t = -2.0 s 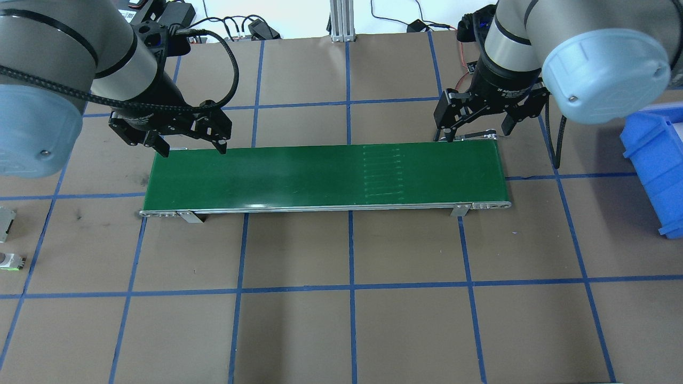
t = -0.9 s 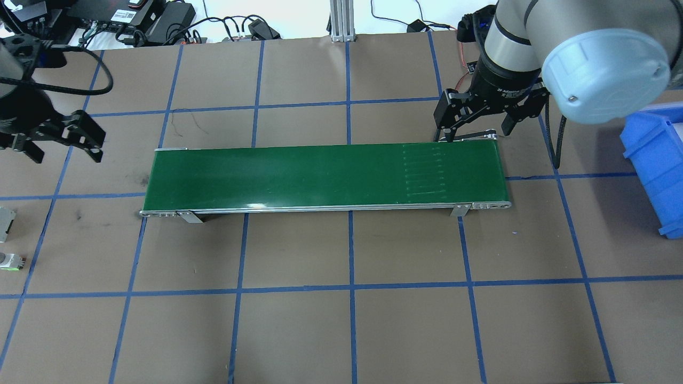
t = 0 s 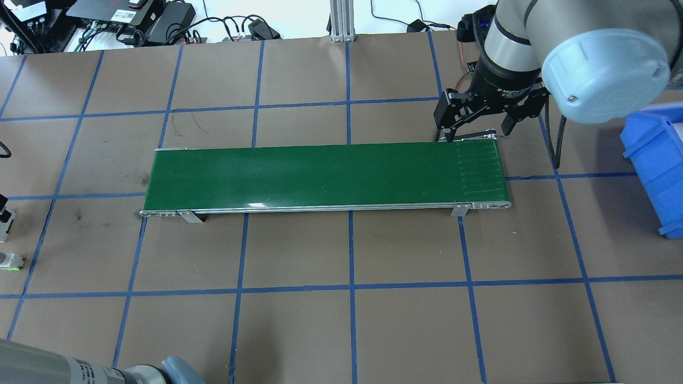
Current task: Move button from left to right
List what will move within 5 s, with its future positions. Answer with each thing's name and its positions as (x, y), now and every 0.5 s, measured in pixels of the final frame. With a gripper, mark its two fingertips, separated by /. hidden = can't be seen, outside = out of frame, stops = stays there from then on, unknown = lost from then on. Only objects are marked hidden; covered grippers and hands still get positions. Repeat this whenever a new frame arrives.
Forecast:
green push button with white base: (11, 261) (11, 261) (11, 261) (11, 261) (11, 261) (10, 261) hidden (9, 196) (84, 174) (142, 160) (158, 160)
left gripper: (0, 226)/(6, 221) (0, 241)/(4, 237) (0, 256)/(21, 253) (0, 264)/(20, 263) (0, 265)/(18, 266) (0, 267)/(15, 269) (0, 262)/(3, 262) (0, 207)/(27, 211) (76, 179)/(103, 181) (134, 166)/(158, 165) (149, 166)/(171, 164)

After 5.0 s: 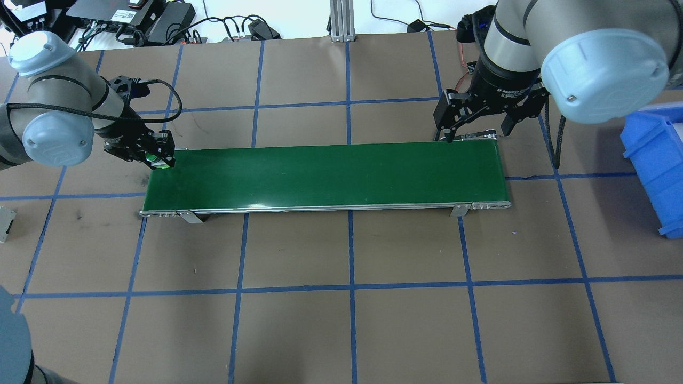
green push button with white base: (158, 160) (180, 171) (204, 168) (229, 167) (251, 167) (280, 166) (305, 165) (333, 165) (360, 163) (375, 163) (411, 162)
left gripper: (149, 166)/(171, 164) (147, 181)/(186, 176) (153, 170)/(200, 167) (131, 175)/(183, 175) (108, 170)/(163, 173) (92, 166)/(149, 170) (88, 166)/(146, 170) (84, 164)/(143, 169) (80, 162)/(140, 166) (81, 160)/(141, 163) (70, 152)/(131, 157)
right gripper: (448, 140)/(507, 133) (448, 140)/(507, 133) (448, 140)/(507, 133) (448, 138)/(504, 132) (439, 138)/(493, 134) (422, 142)/(472, 141) (408, 143)/(453, 148) (402, 140)/(446, 149) (389, 133)/(432, 149) (383, 132)/(426, 149) (392, 146)/(433, 161)

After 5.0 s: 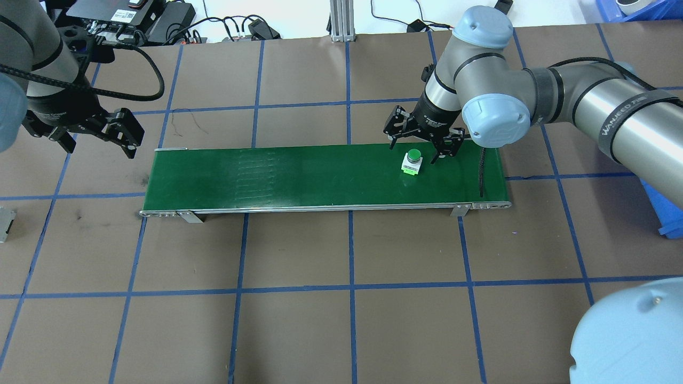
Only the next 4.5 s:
green push button with white base: (412, 162) (424, 161) (495, 135) (600, 110) hidden hidden hidden hidden hidden hidden
left gripper: (69, 151)/(131, 157) (90, 151)/(149, 154) (106, 150)/(163, 150) (116, 149)/(172, 147) (143, 150)/(198, 149) (147, 145)/(204, 145) (146, 142)/(203, 142) (144, 139)/(201, 139) (146, 134)/(202, 134) (146, 132)/(202, 132)
right gripper: (392, 146)/(433, 161) (406, 156)/(439, 163) (479, 139)/(507, 135) (583, 116)/(613, 105) outside outside outside outside outside outside

